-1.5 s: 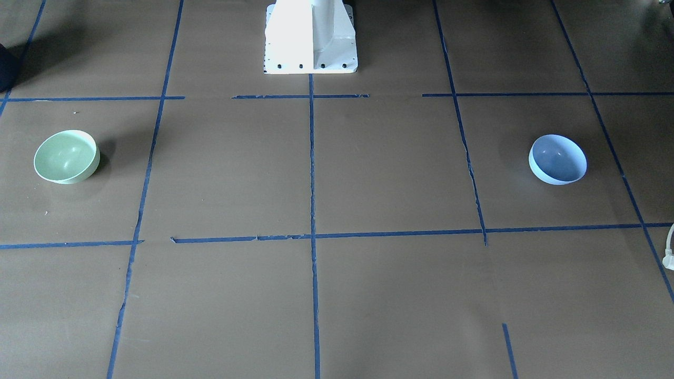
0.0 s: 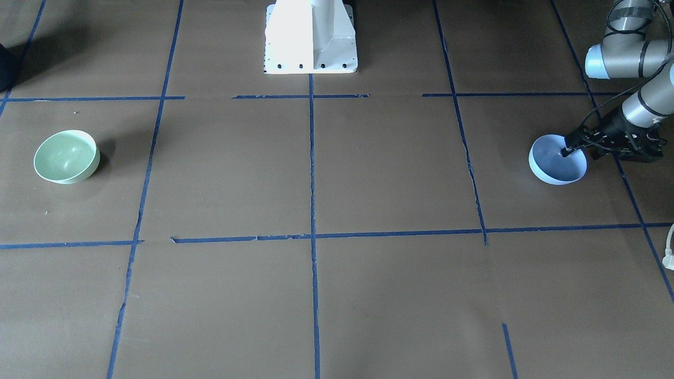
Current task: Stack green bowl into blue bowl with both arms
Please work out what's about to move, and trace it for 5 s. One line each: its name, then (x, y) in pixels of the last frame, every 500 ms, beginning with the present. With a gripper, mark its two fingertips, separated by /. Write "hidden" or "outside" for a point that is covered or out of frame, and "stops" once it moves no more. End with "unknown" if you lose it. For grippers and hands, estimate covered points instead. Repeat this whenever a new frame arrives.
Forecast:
blue bowl: (557, 160) (530, 171) (502, 181) (447, 182) (364, 172) (306, 166) (312, 167) (317, 168) stops
robot's left gripper: (589, 159)/(560, 156) (566, 162)/(560, 161) (535, 176)/(533, 176) (428, 184)/(426, 184) (332, 167)/(329, 167) (325, 165)/(323, 165) (341, 167)/(328, 170) (422, 166)/(385, 170) (600, 174)/(554, 169) outside outside
robot's right gripper: outside outside outside outside outside outside outside outside outside (4, 155)/outside (37, 158)/(1, 160)

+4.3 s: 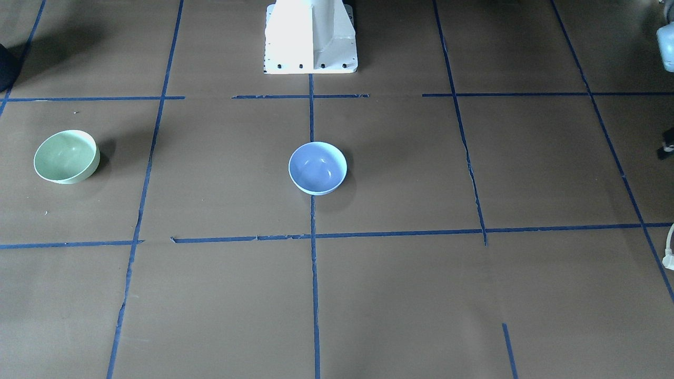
blue bowl: (317, 168) (317, 168) (317, 168) (317, 168) (317, 168) (317, 168) (317, 168) (317, 168) (317, 168) (302, 169) (280, 171)
green bowl: (66, 157) (66, 157) (70, 156) (74, 155) (88, 155) (179, 162) (258, 168) (284, 166) (310, 164) (303, 165) (279, 167)
robot's left gripper: outside/(658, 157) outside stops
robot's right gripper: outside (20, 156)/outside (53, 161)/(20, 163) (58, 161)/(36, 164) (64, 159)/(62, 160) (123, 172)/(122, 172) (244, 163)/(242, 163) (293, 157)/(292, 156) (298, 155)/(296, 154) (296, 157)/(292, 156) (284, 173)/(258, 167)

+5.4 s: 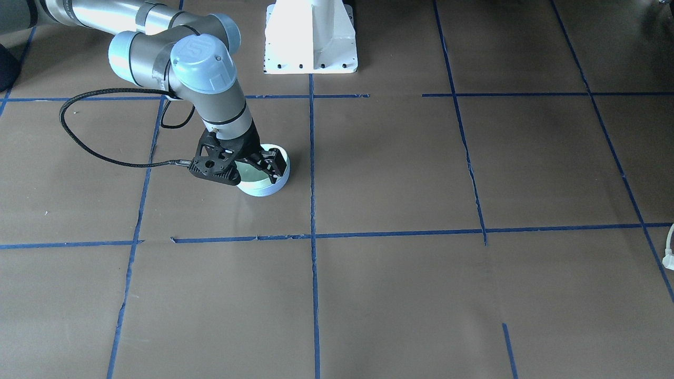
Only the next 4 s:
robot's right gripper: (273, 177)/(236, 169) (239, 184)/(198, 177) (85, 207)/(36, 209) outside outside outside stops

